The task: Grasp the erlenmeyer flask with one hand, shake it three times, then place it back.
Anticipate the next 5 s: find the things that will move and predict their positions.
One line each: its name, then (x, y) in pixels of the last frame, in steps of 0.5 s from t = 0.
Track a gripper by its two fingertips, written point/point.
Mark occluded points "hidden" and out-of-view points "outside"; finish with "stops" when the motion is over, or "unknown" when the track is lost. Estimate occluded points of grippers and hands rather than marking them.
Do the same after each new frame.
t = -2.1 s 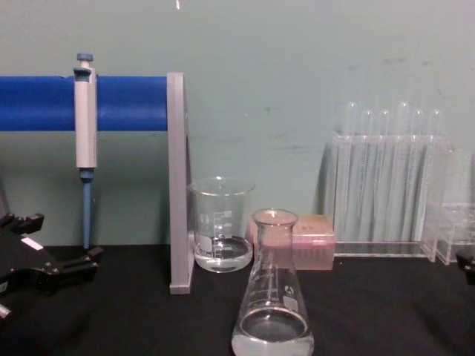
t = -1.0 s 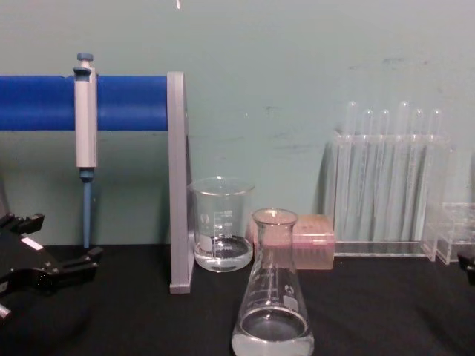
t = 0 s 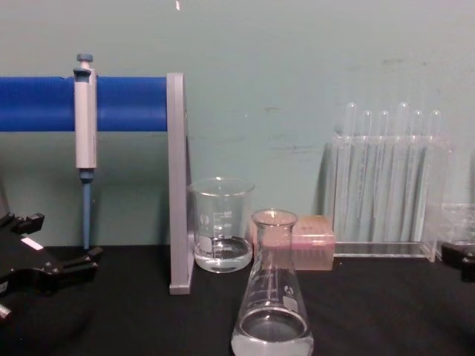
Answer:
robot's right gripper: (448, 249)/outside (407, 253)/(445, 215) (370, 263)/(403, 223) (333, 270)/(364, 232) (306, 265)/(338, 229) (283, 258)/(316, 223) (265, 256)/(300, 222) (250, 251)/(287, 218) (243, 252)/(281, 221) stops

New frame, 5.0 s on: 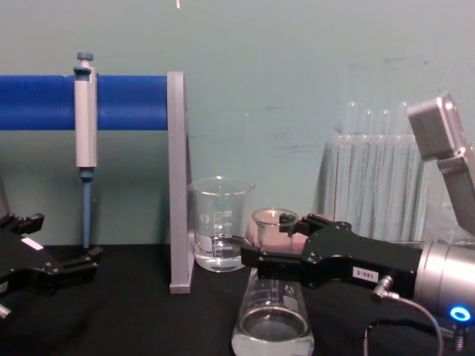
glass erlenmeyer flask: (273, 294) (273, 294) (278, 287) (283, 280) (288, 273) (306, 254) (325, 235) (337, 220) (325, 224) (302, 232) (289, 237)
robot's right gripper: (243, 249)/(281, 219) (250, 243)/(273, 224) (254, 240)/(271, 227) (254, 240)/(271, 227) (267, 218)/(285, 205) (301, 173)/(321, 164) (322, 158)/(345, 150) (326, 157)/(348, 149) (311, 160)/(334, 151) (284, 167)/(305, 154) (266, 174)/(286, 159)

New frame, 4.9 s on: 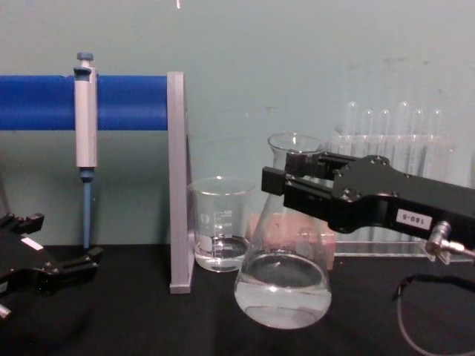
glass erlenmeyer flask: (286, 240) (300, 228) (350, 205) (407, 200) (416, 203) (368, 213) (309, 232) (292, 239) (298, 234) (330, 214) (354, 203)
robot's right gripper: (267, 173)/(286, 158) (280, 164)/(301, 151) (336, 143)/(360, 134) (400, 142)/(426, 136) (418, 145)/(445, 139) (352, 151)/(377, 142) (289, 166)/(311, 153) (270, 173)/(291, 157) (274, 170)/(295, 155) (311, 151)/(333, 140) (381, 137)/(405, 129)

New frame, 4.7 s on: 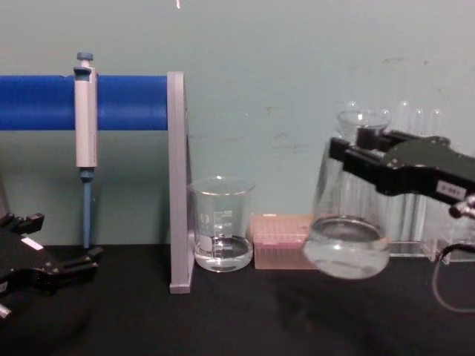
glass erlenmeyer flask: (350, 202) (356, 203) (362, 203) (356, 206) (321, 217) (316, 221) (315, 227) (311, 239) (307, 253) (305, 265) (303, 277)
robot's right gripper: (334, 143)/(357, 133) (403, 135)/(428, 128) (404, 136)/(428, 129) (338, 146)/(360, 135) (302, 152)/(323, 141) (302, 154)/(322, 143) (303, 161)/(322, 150) (296, 173)/(314, 163) (290, 197)/(307, 185) (286, 210)/(302, 197) (282, 220)/(298, 207)

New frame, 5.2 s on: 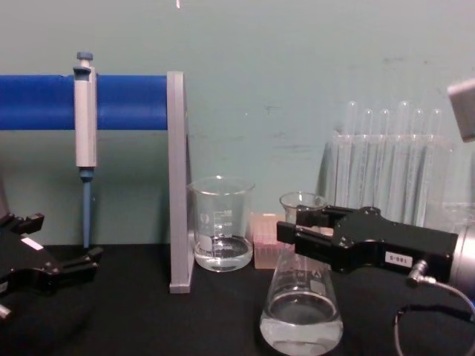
glass erlenmeyer flask: (302, 282) (301, 287) (301, 291) stops
robot's right gripper: (281, 226)/(297, 212) (279, 232)/(295, 218) (279, 238)/(294, 224) (278, 243)/(294, 228) (278, 243)/(294, 229) (278, 244)/(294, 230) (271, 253)/(299, 229) (269, 255)/(304, 224) (273, 254)/(308, 223) (296, 261)/(329, 230) (350, 271)/(382, 240)

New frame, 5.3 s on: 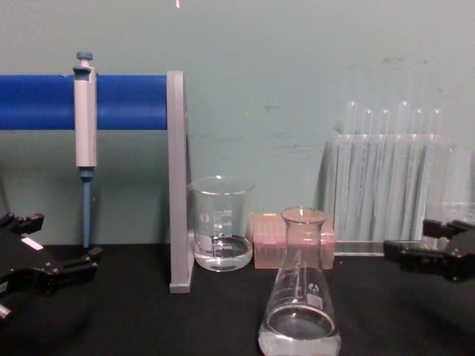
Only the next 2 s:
robot's right gripper: (387, 247)/(425, 225) (403, 220)/(451, 203) (403, 232)/(452, 218) (404, 234)/(453, 220) unknown

